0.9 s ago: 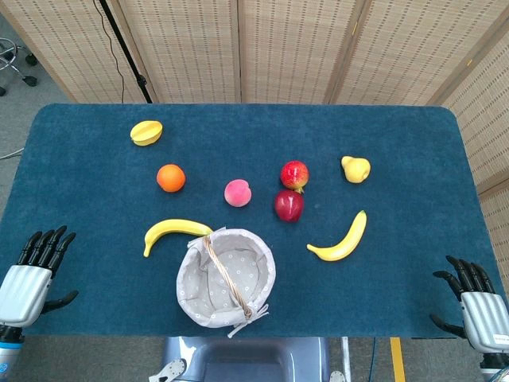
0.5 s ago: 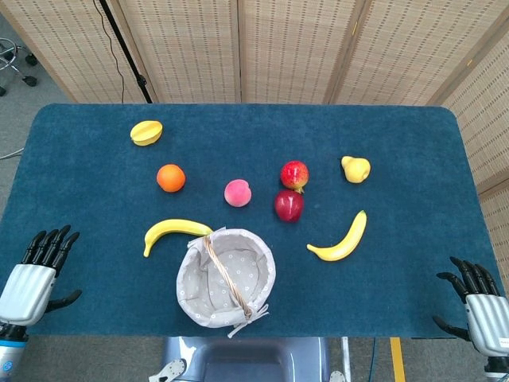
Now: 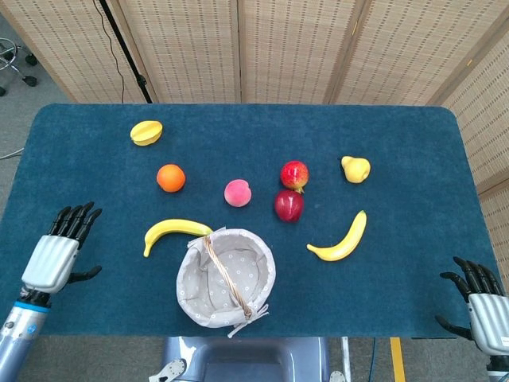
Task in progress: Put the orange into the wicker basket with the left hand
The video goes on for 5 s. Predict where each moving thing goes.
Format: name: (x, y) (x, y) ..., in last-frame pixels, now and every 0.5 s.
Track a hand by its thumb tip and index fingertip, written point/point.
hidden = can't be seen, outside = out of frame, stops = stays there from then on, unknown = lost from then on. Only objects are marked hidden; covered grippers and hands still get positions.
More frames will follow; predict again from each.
orange: (171, 178) (171, 178) (171, 178) (171, 178) (169, 183) (165, 186) (150, 200) (131, 236) (178, 239) (182, 244) (187, 263)
left robot hand: (101, 267)/(101, 209) (142, 236)/(146, 181) (148, 218)/(150, 165) (159, 206)/(162, 154) (170, 202)/(173, 161) (170, 201)/(174, 171) (157, 216)/(162, 183) (140, 254)/(146, 215) (183, 256)/(194, 221) (189, 262)/(197, 227) (192, 281)/(203, 245)
right robot hand: (436, 317)/(441, 275) (440, 315)/(445, 274) (441, 316)/(446, 274) (440, 317)/(446, 275) (439, 319)/(444, 276) (439, 321)/(445, 277) (440, 319)/(447, 276) (441, 316)/(448, 274) (445, 316)/(453, 273) (452, 313)/(461, 271) (454, 311)/(464, 270)

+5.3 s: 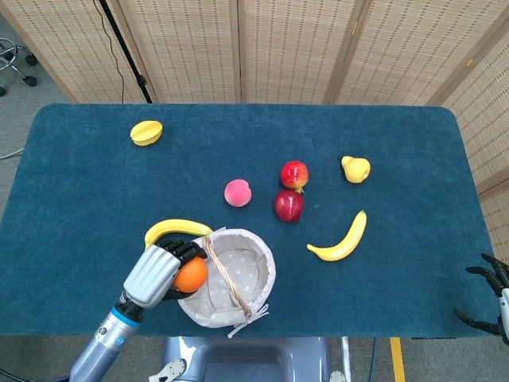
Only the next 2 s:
orange: (189, 274) (196, 279) (247, 279) (239, 283) (238, 283)
left robot hand: (194, 292)/(207, 256) (194, 301)/(213, 255) (169, 309)/(192, 251) (103, 285)/(108, 225) (66, 269)/(55, 209)
right robot hand: (455, 310)/(466, 269) (457, 310)/(468, 269) (456, 310)/(467, 269) (449, 311)/(459, 270) (441, 314)/(450, 271)

